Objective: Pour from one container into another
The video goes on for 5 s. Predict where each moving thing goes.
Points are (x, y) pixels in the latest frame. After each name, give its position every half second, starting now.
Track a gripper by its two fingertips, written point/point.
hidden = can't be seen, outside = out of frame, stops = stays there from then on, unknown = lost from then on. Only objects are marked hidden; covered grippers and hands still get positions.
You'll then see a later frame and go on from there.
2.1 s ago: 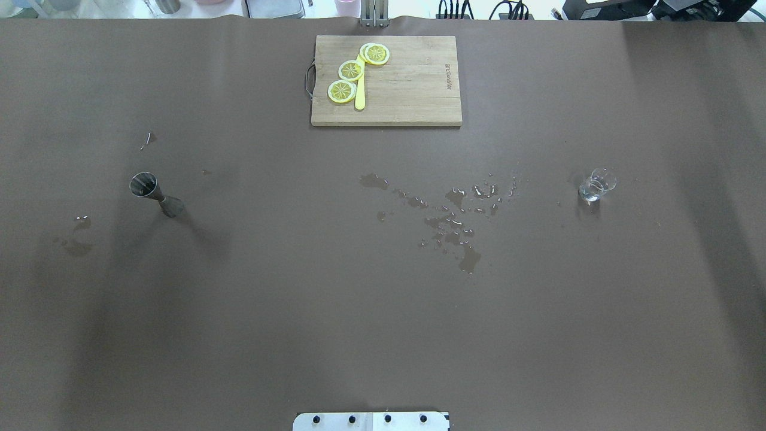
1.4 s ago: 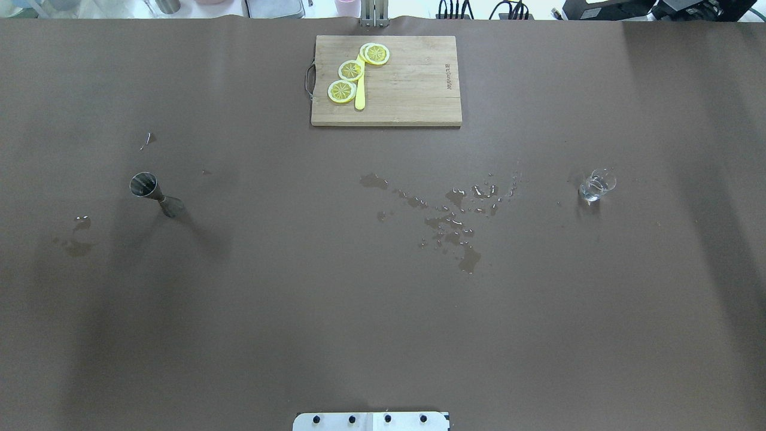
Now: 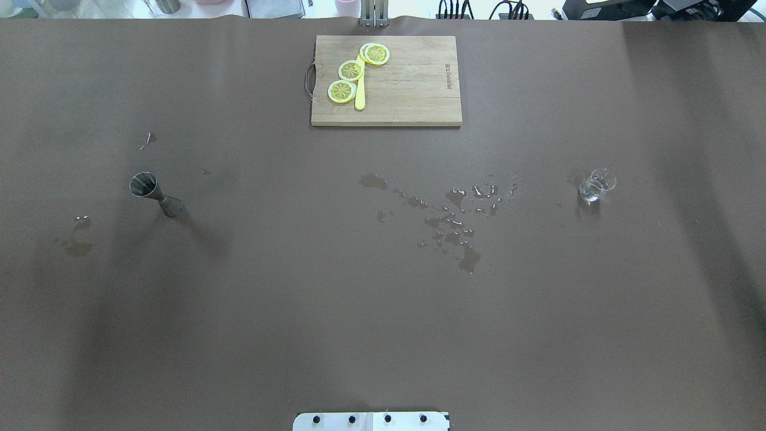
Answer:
robot's left gripper: outside outside outside outside outside/(18, 127) (43, 176)/(92, 161) (86, 225)/(129, 207) (113, 250)/(156, 235) (115, 249)/(162, 241) (123, 252)/(170, 247) (140, 245)/(185, 240)
robot's right gripper: outside outside outside (749, 132)/outside (715, 130)/(736, 107) (707, 141)/(717, 117) (707, 146)/(712, 120) (712, 157)/(717, 130) (724, 172)/(730, 141) (714, 186)/(723, 148) (680, 204)/(687, 163)

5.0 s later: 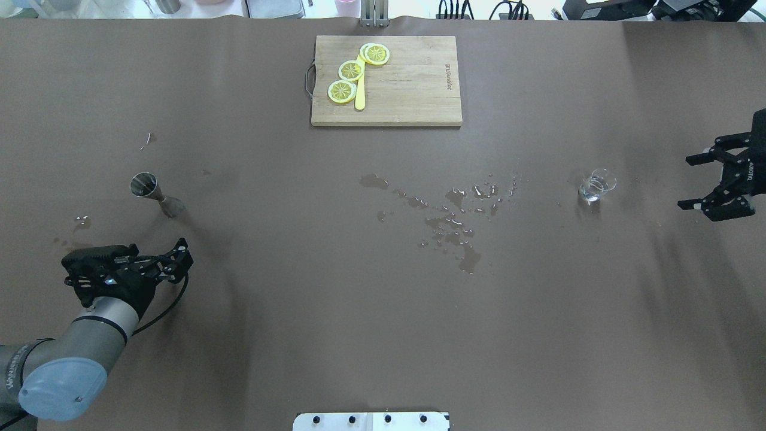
steel jigger: (157, 195) (157, 195) (157, 195) (157, 195) (157, 195) (157, 195) (157, 195) (157, 195) (157, 192) (157, 187) (186, 146)
robot's left gripper: (139, 245)/(184, 240) (137, 214)/(181, 208) (142, 196)/(187, 191) (141, 190)/(185, 184) (140, 198)/(185, 194) (138, 202)/(180, 198) (136, 195)/(177, 191) (147, 193)/(182, 188) (162, 185)/(173, 184) (162, 173)/(172, 172) (171, 138)/(182, 139)
robot's right gripper: (680, 203)/(688, 162) (660, 211)/(667, 171) (634, 197)/(642, 161) (616, 201)/(623, 166) (599, 203)/(608, 169) (594, 206)/(603, 172) (590, 206)/(600, 172) (587, 206)/(597, 173) (584, 205)/(594, 175) stops

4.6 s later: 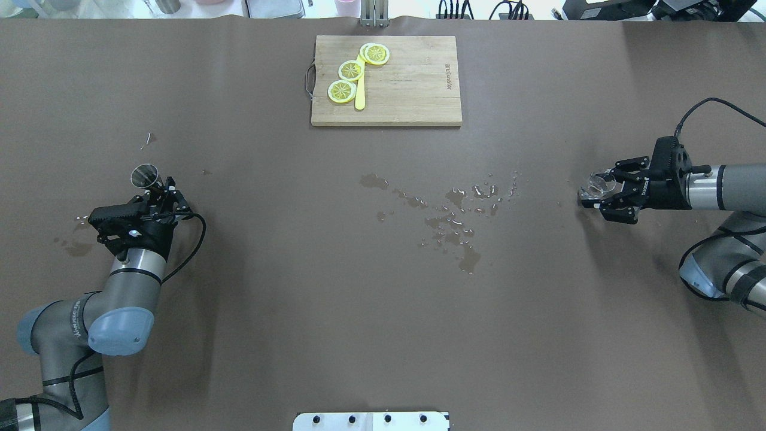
steel jigger: (157, 187) (191, 139) (228, 110) (272, 117) (306, 128) (335, 140) (361, 154) (374, 177) (387, 201) (389, 204) (386, 198)
small clear glass cup: (596, 186) (596, 187) (596, 187) (597, 185) (600, 175) (604, 160) (607, 146) (606, 134) (606, 121) (597, 109) (584, 97)
robot's left gripper: (161, 170)/(171, 169) (179, 131)/(190, 132) (238, 109)/(248, 114) (285, 118)/(294, 123) (307, 130)/(315, 137) (339, 143)/(347, 150) (372, 155)/(380, 163) (401, 190)/(407, 200) (405, 209)/(411, 219) (405, 209)/(410, 219) (395, 194)/(400, 204)
robot's right gripper: (584, 202)/(592, 179) (584, 202)/(591, 181) (584, 199)/(590, 181) (587, 195)/(593, 177) (590, 187)/(597, 169) (591, 175)/(597, 157) (595, 160)/(600, 142) (607, 139)/(614, 120) (596, 131)/(602, 112) (593, 132)/(598, 111) (590, 126)/(594, 105)

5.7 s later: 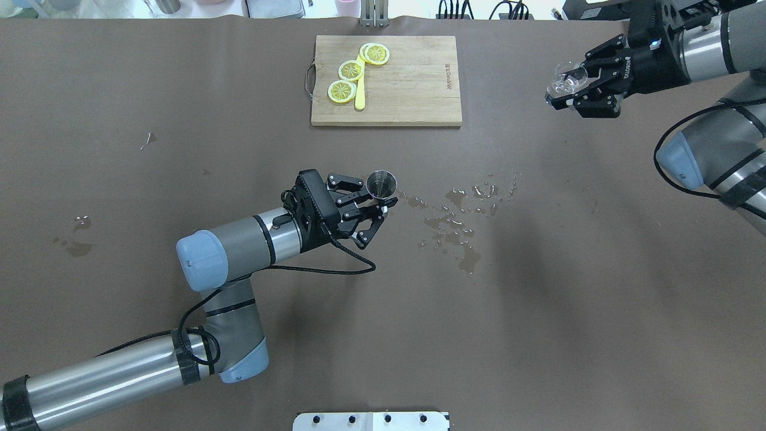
small clear glass cup: (566, 81) (552, 80) (539, 81) (530, 86) (521, 89) (513, 88) (503, 93) (488, 109) (473, 113) (459, 114) (447, 114)
robot's right gripper: (553, 104)/(558, 82) (536, 106)/(541, 83) (527, 106)/(532, 83) (518, 111)/(523, 88) (509, 114)/(513, 91) (502, 115)/(506, 92) (494, 120)/(499, 96) (481, 138)/(483, 113) (474, 146)/(472, 120) (457, 140)/(456, 114) (441, 139)/(440, 113)

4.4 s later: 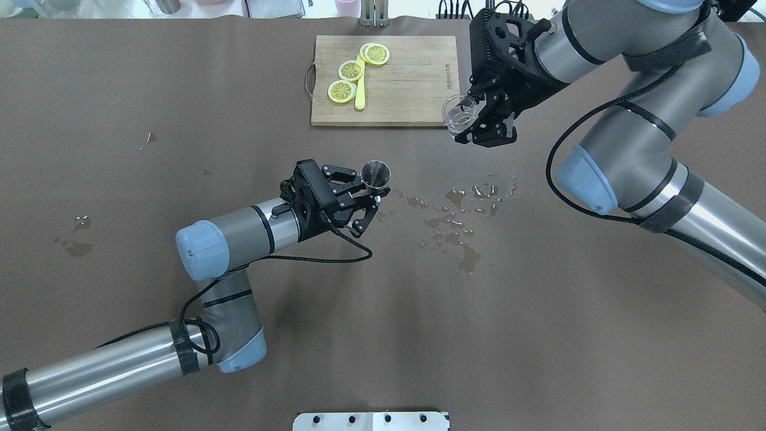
small clear glass cup: (461, 114) (448, 114) (436, 115) (430, 115) (429, 121) (424, 135) (417, 146) (413, 147) (409, 148) stops
robot's right gripper: (459, 141)/(458, 115) (443, 138)/(442, 112) (433, 142)/(433, 117) (434, 143)/(435, 118) (434, 152)/(434, 127) (431, 158)/(429, 132) (426, 173)/(424, 147) (423, 176)/(421, 151) (418, 173)/(416, 147) stops

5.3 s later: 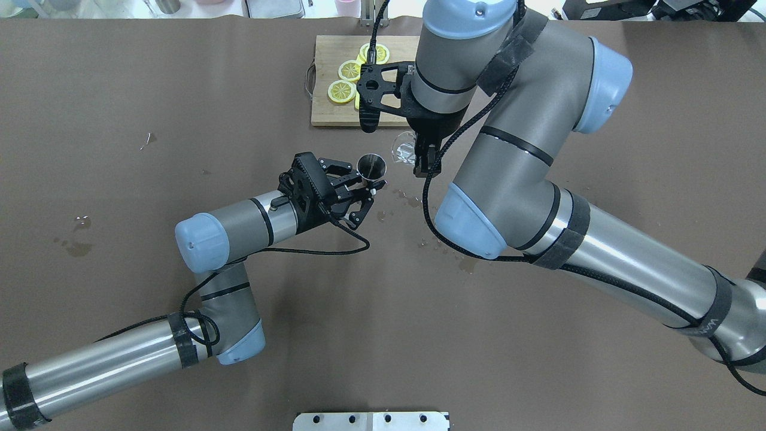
small clear glass cup: (406, 148) (402, 151) (397, 150) (393, 148) (391, 149) (385, 149) (380, 149) (378, 148) hidden hidden hidden
robot's right gripper: (420, 172)/(419, 147) (418, 176)/(417, 151) (412, 173)/(411, 148) (411, 173)/(411, 148) (410, 172)/(411, 147) (407, 173)/(408, 148) (407, 174)/(409, 149) (406, 178)/(408, 153) (400, 176)/(402, 152) stops

